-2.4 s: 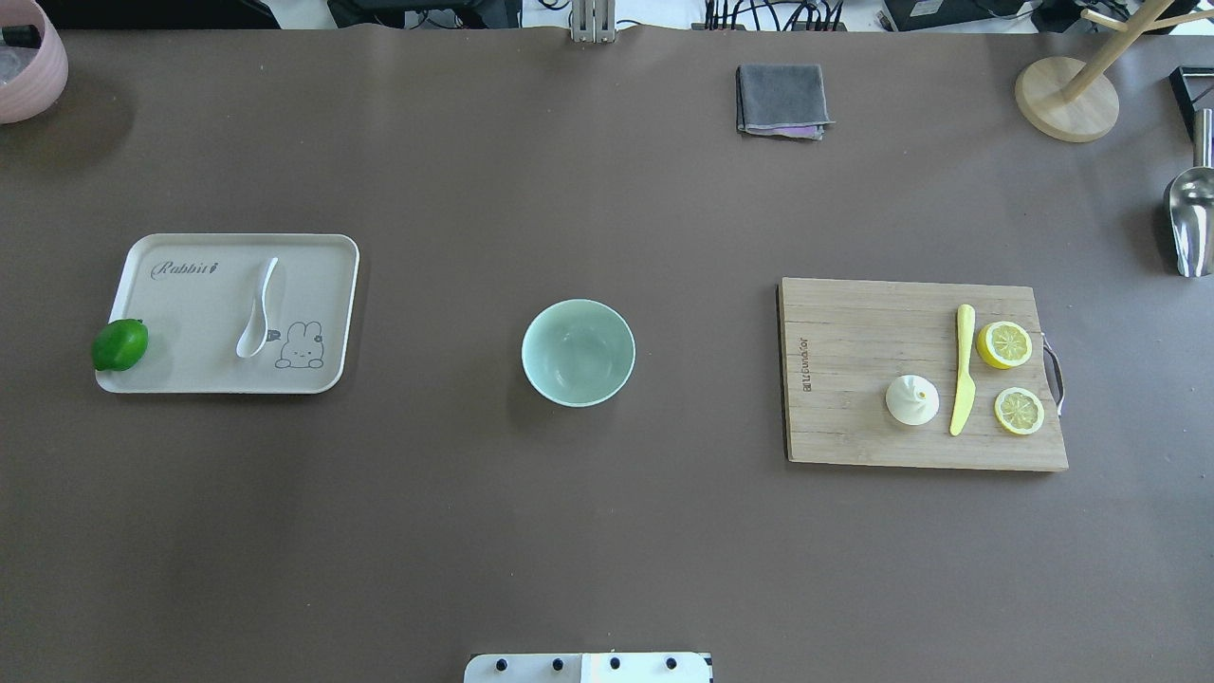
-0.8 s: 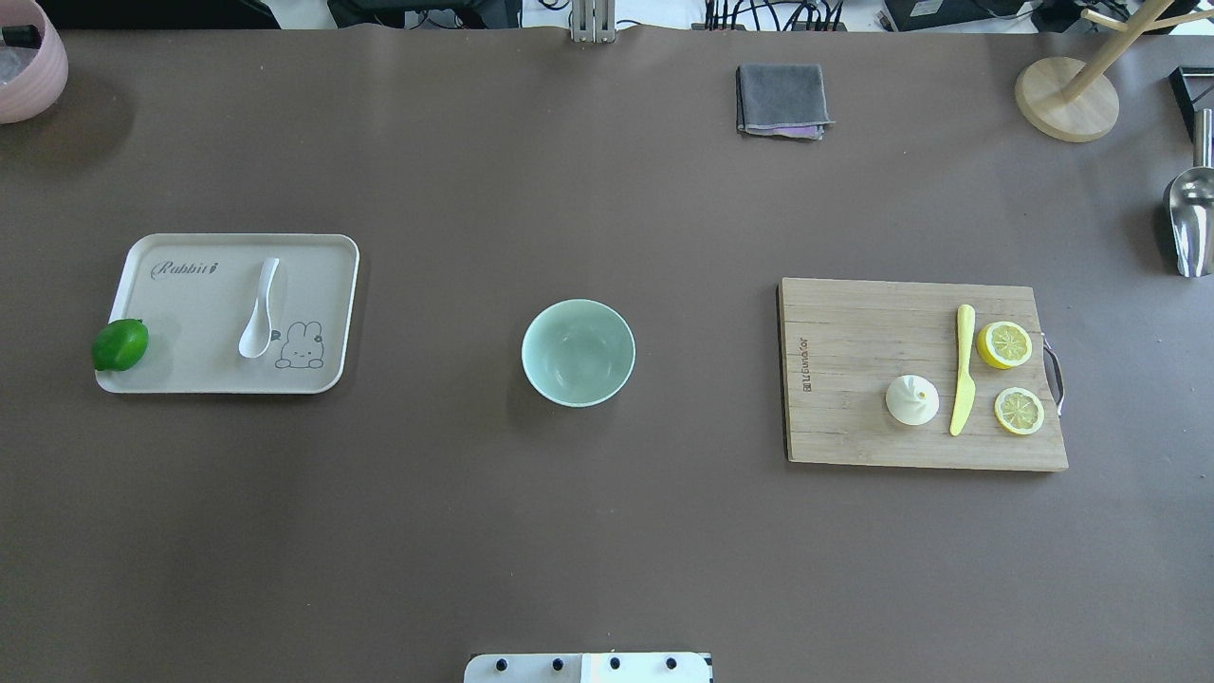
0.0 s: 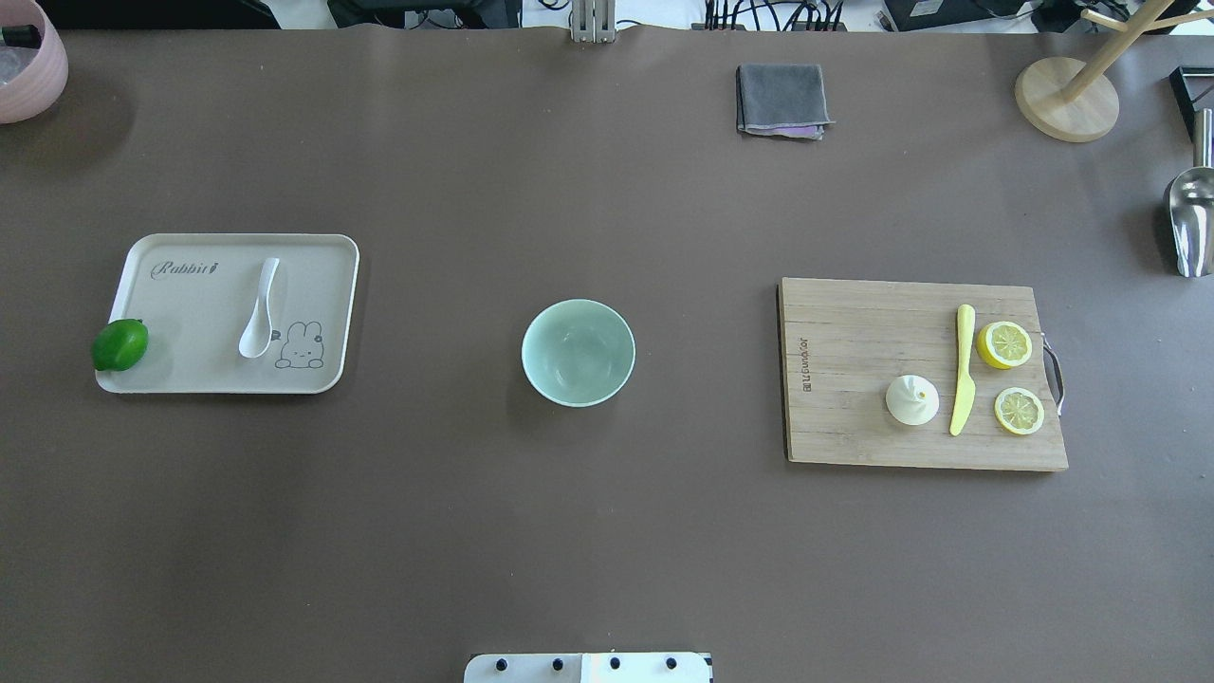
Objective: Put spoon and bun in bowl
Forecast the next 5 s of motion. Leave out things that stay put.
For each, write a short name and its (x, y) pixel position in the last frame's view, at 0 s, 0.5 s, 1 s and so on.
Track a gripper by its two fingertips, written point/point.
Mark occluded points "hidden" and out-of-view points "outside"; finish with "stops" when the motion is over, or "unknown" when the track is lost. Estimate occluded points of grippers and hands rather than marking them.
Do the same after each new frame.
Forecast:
white ceramic spoon: (258, 311) (258, 311) (258, 311) (258, 311) (258, 311) (258, 311) (258, 311) (258, 311) (258, 311) (262, 308) (288, 285)
robot's left gripper: outside outside outside outside outside/(0, 210) (85, 199)/(155, 207) (160, 234)/(231, 238) (210, 261)/(277, 265) (236, 278)/(299, 284) (256, 287)/(286, 290) (272, 276)/(284, 277)
robot's right gripper: outside outside outside outside outside outside outside (1163, 245)/outside (1117, 242)/(1185, 238) (1105, 241)/(1173, 236) (1070, 235)/(1138, 231)

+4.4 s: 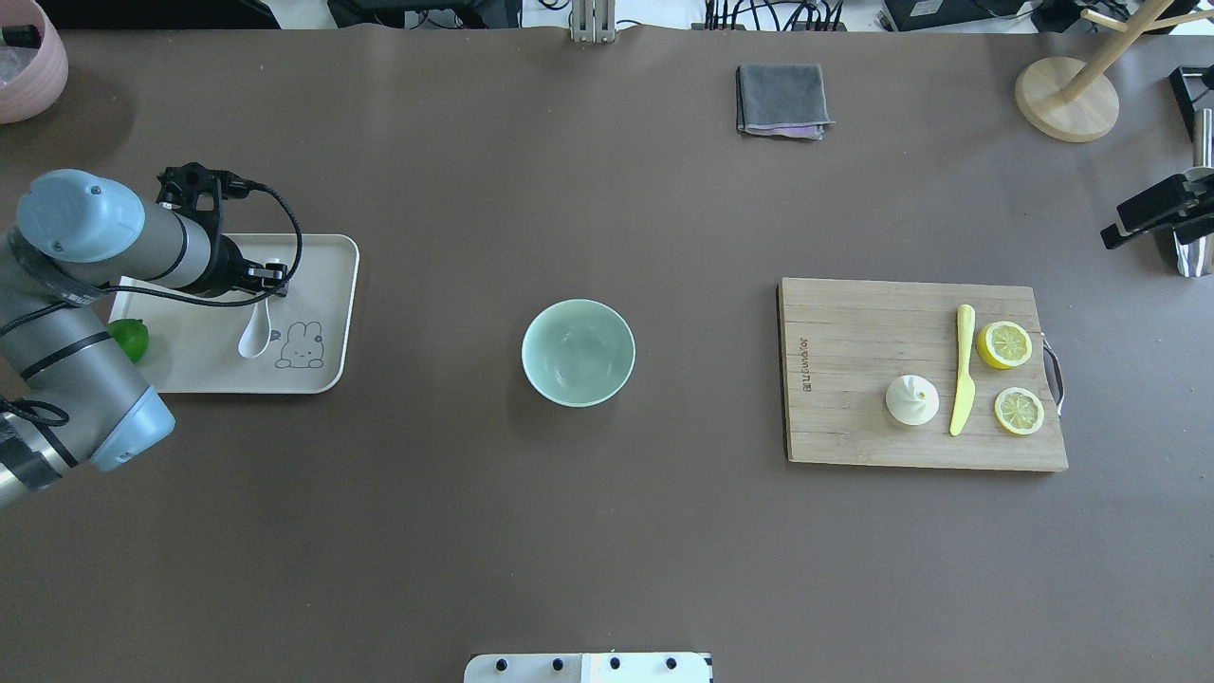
white ceramic spoon: (258, 311) (285, 288) (311, 265) (379, 235) (448, 232) (471, 235) (484, 239) (505, 250) (537, 275) (570, 300) (579, 326)
white steamed bun: (912, 398) (912, 398) (912, 398) (912, 398) (912, 398) (910, 400) (908, 401) (897, 395) (871, 373) (844, 352) (837, 347)
robot's left gripper: (253, 286)/(291, 290) (271, 279)/(283, 280) (309, 239)/(322, 239) (382, 203)/(396, 202) (447, 200)/(461, 198) (485, 210)/(499, 207) (489, 212)/(502, 209) (499, 211)/(513, 208) (555, 225)/(568, 222) (570, 270)/(583, 267) (569, 300)/(582, 297)
robot's right gripper: (1106, 241)/(1174, 237) (1079, 235)/(1148, 231) (987, 252)/(1055, 241) (900, 309)/(967, 300) (868, 359)/(936, 349) (882, 379)/(946, 369) (889, 399)/(943, 389) (884, 398)/(908, 394) (854, 366)/(870, 364) (835, 343)/(846, 343) (829, 338)/(840, 337)

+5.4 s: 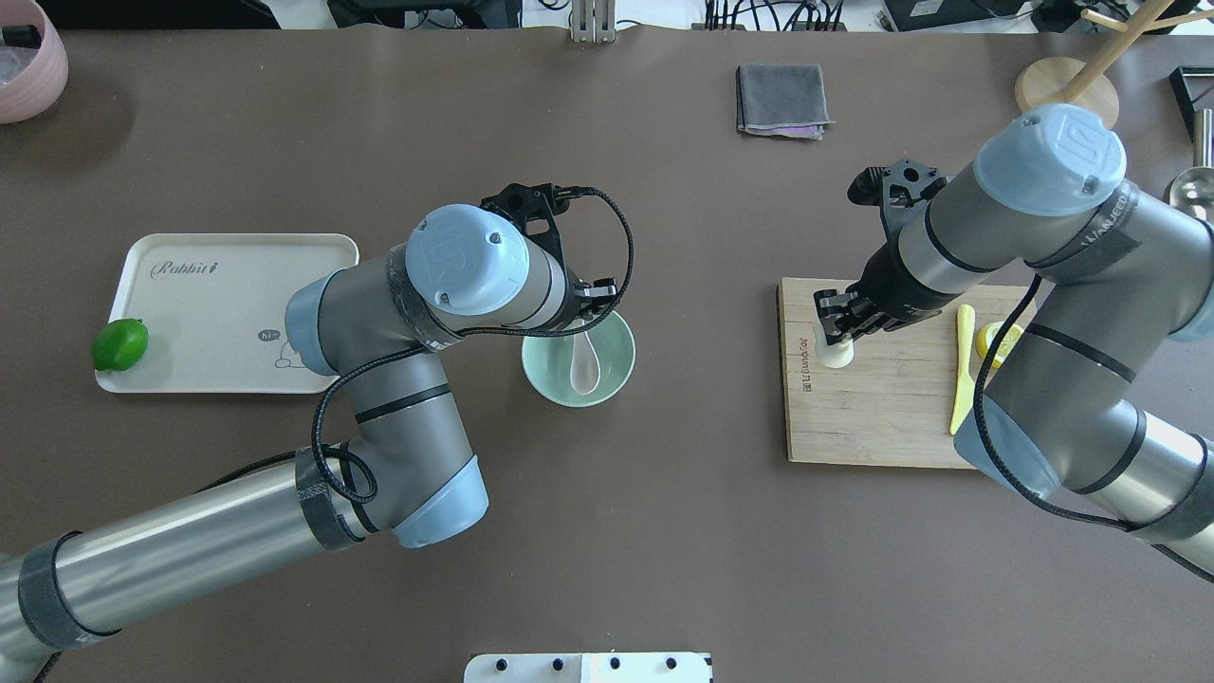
white steamed bun: (835, 345) (823, 338) (742, 329) (656, 305) (631, 327) (608, 352) (584, 377) stops
robot's left gripper: (575, 315)/(588, 313) (554, 295)/(606, 287) (448, 210)/(520, 210) (291, 143)/(366, 158) (190, 110)/(269, 126) (180, 100)/(259, 117) (183, 98)/(262, 115) (184, 94)/(263, 111) (162, 106)/(240, 125) (18, 94)/(103, 120) outside
robot's right gripper: (829, 337)/(840, 336) (819, 332)/(830, 332) (739, 321)/(751, 321) (655, 298)/(667, 298) (587, 291)/(598, 290) (561, 314)/(596, 312) (566, 313)/(642, 309) (719, 270)/(796, 257) (947, 202)/(1028, 188) (1101, 157)/(1188, 150) outside

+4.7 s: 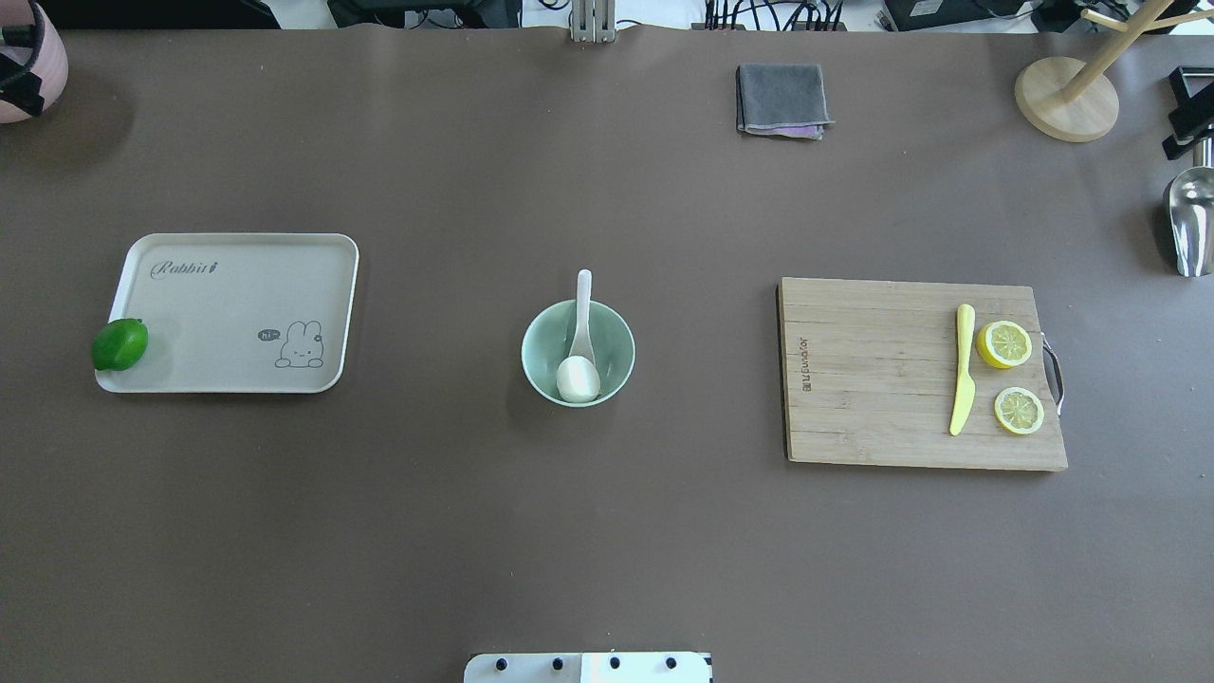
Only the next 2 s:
robot's left gripper: outside/(34, 109) outside outside stops
robot's right gripper: (1171, 154)/outside outside outside stops

